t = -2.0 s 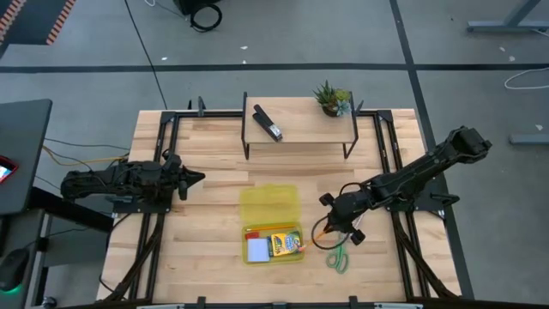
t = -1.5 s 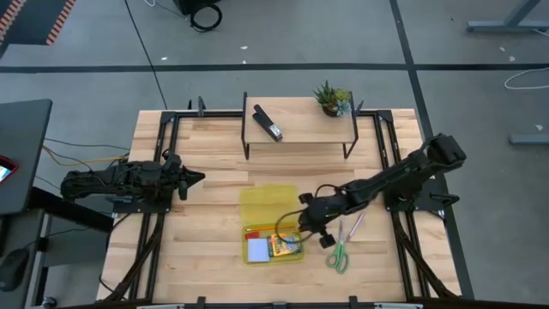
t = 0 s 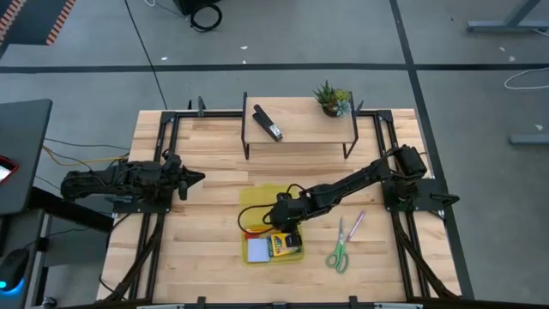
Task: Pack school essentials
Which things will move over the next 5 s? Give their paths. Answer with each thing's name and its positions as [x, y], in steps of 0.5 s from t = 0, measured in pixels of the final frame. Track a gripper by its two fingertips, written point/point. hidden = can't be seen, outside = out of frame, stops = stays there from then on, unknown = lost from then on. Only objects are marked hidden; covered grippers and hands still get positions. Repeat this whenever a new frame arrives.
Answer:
pink pen: [354, 227] [354, 227] [354, 227] [354, 227] [354, 227] [354, 227] [351, 227] [339, 229] [318, 228] [280, 228] [266, 228]
robot's right gripper: [277, 230]/[276, 226] [285, 235]/[282, 230] [332, 234]/[328, 230] [353, 238]/[348, 234] [354, 236]/[350, 233] [351, 233]/[349, 232] [349, 231]/[347, 230] [338, 233]/[336, 231] [313, 234]/[311, 231] [275, 225]/[274, 222] [263, 231]/[262, 228]

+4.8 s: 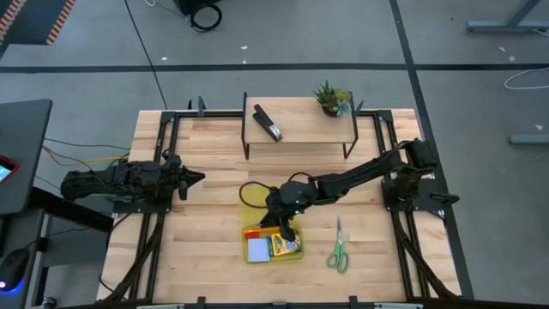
pink pen: [264, 226] [269, 231] [272, 231] stops
robot's right gripper: [262, 228]/[262, 226] [267, 233]/[266, 230] [271, 232]/[270, 226] [279, 226]/[276, 220] [285, 220]/[282, 214] [304, 222]/[298, 212] [308, 222]/[302, 214] [322, 235]/[314, 228] [348, 245]/[339, 241] stops

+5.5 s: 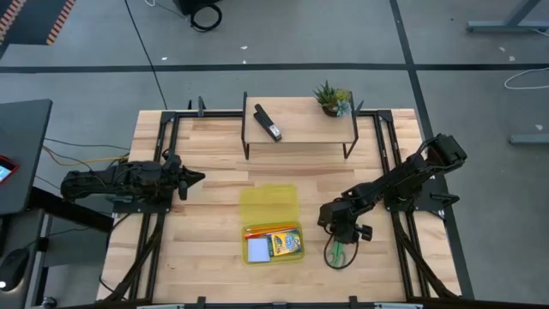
green-handled scissors: [339, 246] [337, 243] [333, 242] [328, 249] [327, 255] stops
robot's right gripper: [342, 243]/[337, 241] [341, 243]/[336, 241] [339, 241]/[334, 239] [329, 238]/[325, 234] [321, 237]/[319, 235] [337, 254]/[330, 250] [337, 259]/[326, 251] [335, 261]/[322, 252] [339, 257]/[325, 249] [336, 260]/[323, 253] [331, 260]/[322, 255]

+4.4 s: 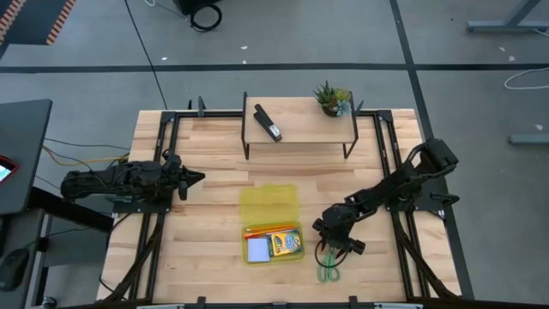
robot's right gripper: [336, 259]/[323, 252] [332, 261]/[322, 255] [329, 258]/[323, 255] stops

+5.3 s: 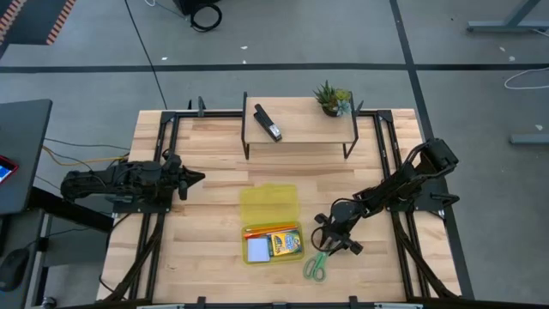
robot's right gripper: [329, 256]/[321, 249] [326, 256]/[318, 248] [328, 264]/[318, 256] [329, 268]/[316, 257] [326, 266]/[318, 259] [326, 265]/[320, 261] [325, 264]/[319, 260] [324, 264]/[319, 260] [320, 266]/[315, 262] [323, 265]/[317, 260] [316, 256]/[311, 250]

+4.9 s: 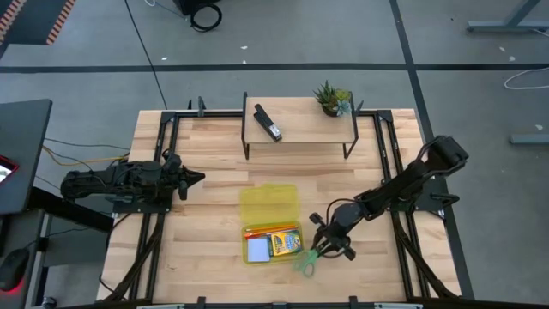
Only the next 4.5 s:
green-handled scissors: [317, 252] [307, 245] [290, 235] [277, 235] [267, 237] [269, 236] stops
robot's right gripper: [318, 258]/[312, 252] [307, 250]/[303, 244] [293, 238]/[290, 231] [265, 241]/[263, 235] [265, 241]/[264, 235] [269, 238]/[268, 232] [271, 238]/[271, 231] [269, 238]/[269, 231] [267, 242]/[267, 234] [269, 238]/[271, 231]

